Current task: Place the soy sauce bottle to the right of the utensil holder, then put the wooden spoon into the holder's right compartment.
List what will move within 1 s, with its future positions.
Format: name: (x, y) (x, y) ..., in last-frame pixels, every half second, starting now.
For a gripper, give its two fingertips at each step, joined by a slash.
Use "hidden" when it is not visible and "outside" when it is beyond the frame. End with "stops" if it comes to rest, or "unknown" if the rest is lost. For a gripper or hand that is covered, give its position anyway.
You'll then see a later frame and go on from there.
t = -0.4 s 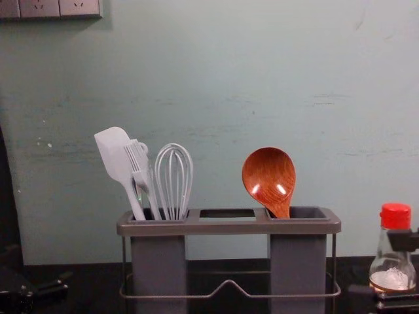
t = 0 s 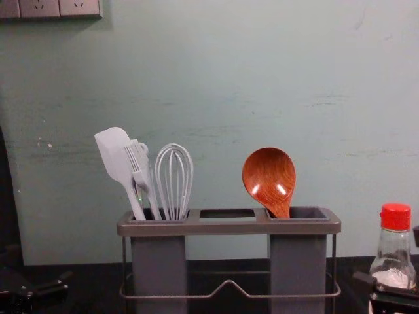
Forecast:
right gripper: (355, 277)/(415, 235) (378, 275)/(418, 243) (378, 273)/(418, 243)

